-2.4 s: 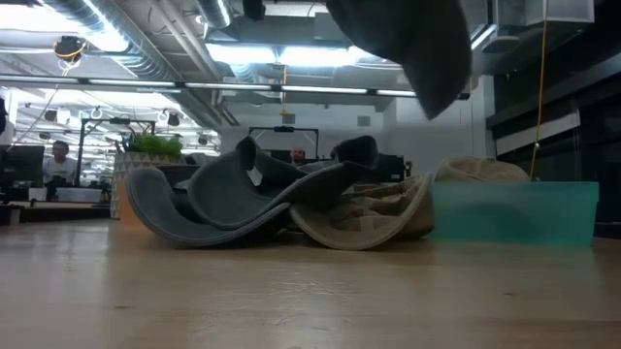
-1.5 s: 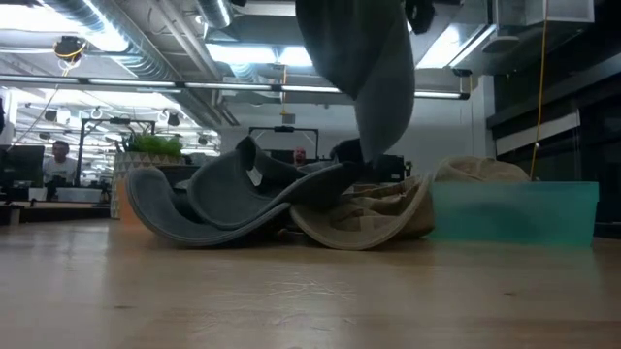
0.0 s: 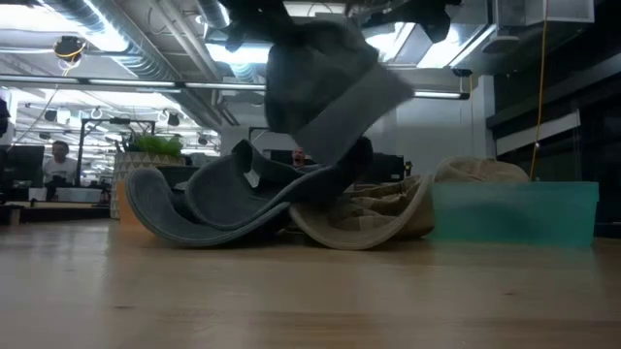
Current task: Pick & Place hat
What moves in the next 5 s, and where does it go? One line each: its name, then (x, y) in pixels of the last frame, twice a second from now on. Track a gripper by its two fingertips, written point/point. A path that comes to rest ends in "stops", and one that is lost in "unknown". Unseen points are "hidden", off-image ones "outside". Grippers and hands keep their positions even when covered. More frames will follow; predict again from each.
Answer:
gray baseball cap: (330, 89) (324, 72) (317, 55) (313, 39) (317, 29) (326, 10) (325, 6) (324, 14) (310, 25) (272, 37) (235, 50)
robot's left gripper: (299, 45)/(301, 44) (302, 25)/(303, 23) outside outside outside outside outside outside outside outside outside
robot's right gripper: (383, 1)/(384, 20) (368, 44)/(371, 59) (370, 61)/(376, 73) (353, 40)/(357, 56) (345, 37)/(345, 40) outside outside outside outside/(375, 12) (399, 48)/(395, 66) (397, 52)/(394, 69)

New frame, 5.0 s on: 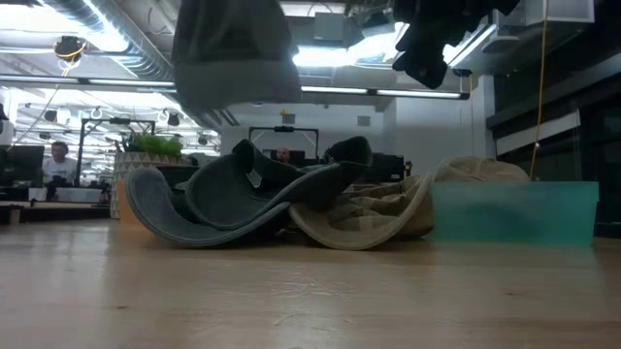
gray baseball cap: (235, 50) (233, 64) (227, 77) (207, 88) (192, 116) (201, 123) (209, 130) (225, 144) (236, 155) (239, 162) (237, 164)
robot's left gripper: outside outside outside (205, 19)/(203, 16) (193, 59)/(192, 58) (212, 61)/(210, 61) (212, 78)/(210, 78) (225, 105)/(224, 105) (245, 119)/(244, 119) (237, 138)/(236, 138) (246, 139)/(244, 139)
robot's right gripper: (397, 52)/(394, 69) (385, 53)/(384, 68) (384, 52)/(383, 67) (384, 52)/(383, 67) (383, 52)/(383, 68) (383, 52)/(383, 68) (383, 53)/(383, 68) (384, 53)/(383, 68) (391, 66)/(390, 79) (396, 73)/(395, 85) (396, 73)/(395, 85)

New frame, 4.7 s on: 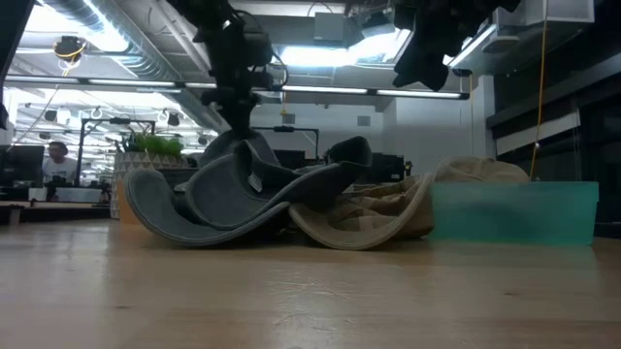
tan baseball cap: (363, 213) (363, 213) (363, 213) (363, 213) (363, 213) (363, 213) (367, 212) (384, 194) (375, 145) (367, 97) (381, 19)
gray baseball cap: (275, 184) (275, 184) (275, 184) (275, 184) (275, 184) (275, 184) (275, 184) (275, 182) (268, 181) (261, 181) (278, 191)
robot's left gripper: (246, 138)/(245, 138) (243, 139)/(241, 140) (248, 134)/(243, 136) (260, 64)/(261, 62) (270, 6)/outside outside outside outside outside outside outside
robot's right gripper: (396, 73)/(395, 85) (396, 73)/(395, 85) (396, 73)/(395, 85) (404, 90)/(405, 100) (407, 145)/(414, 148) (410, 183)/(418, 182) (412, 188)/(414, 188) (394, 136)/(394, 136) (368, 64)/(368, 64) (353, 17)/(353, 17) outside

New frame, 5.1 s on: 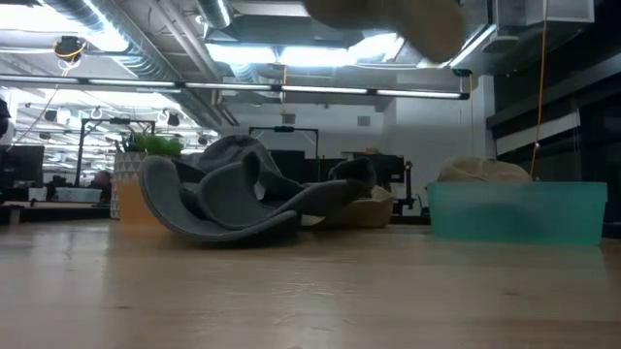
tan baseball cap: (383, 8) (371, 41) (370, 45) (367, 51) (369, 47) (363, 50) (333, 44) (302, 37) (287, 34) (286, 35) (314, 52)

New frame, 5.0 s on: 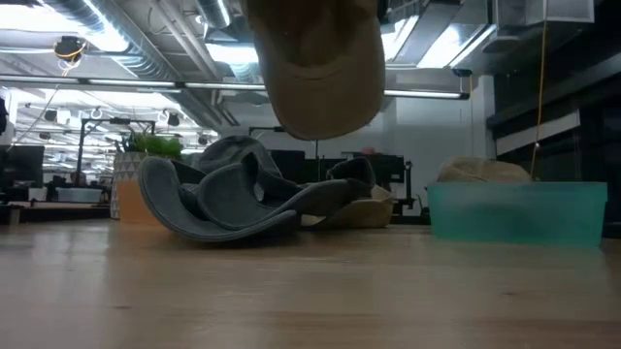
tan baseball cap: (316, 53) (328, 63) (319, 57) (316, 53) (314, 50) (316, 48) (320, 47) (314, 53) (309, 60) (287, 66) (286, 64)
robot's left gripper: outside outside outside (315, 7)/outside (319, 4)/outside outside outside outside (317, 1)/(317, 0) (297, 19)/(297, 18) (294, 22)/(295, 21)
robot's right gripper: outside (343, 3)/(343, 3) outside outside outside outside outside outside outside outside/(349, 11) (338, 19)/(341, 29)

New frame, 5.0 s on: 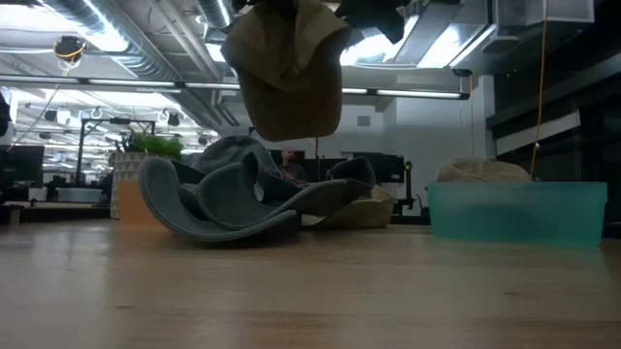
tan baseball cap: (286, 64) (286, 65) (281, 68) (258, 76) (258, 67) (288, 42) (310, 23) (329, 22) (350, 42) (422, 79) (458, 99)
robot's left gripper: (294, 22)/(295, 21) (292, 24)/(293, 22) (287, 29)/(288, 28) (276, 34)/(277, 34) (281, 15)/(280, 14) outside outside outside outside outside outside
robot's right gripper: (338, 19)/(341, 29) (333, 25)/(336, 36) (348, 49)/(348, 49) (365, 43)/(366, 46) (358, 5)/(359, 22) outside outside outside outside (400, 45)/(400, 46) (440, 69)/(441, 69)

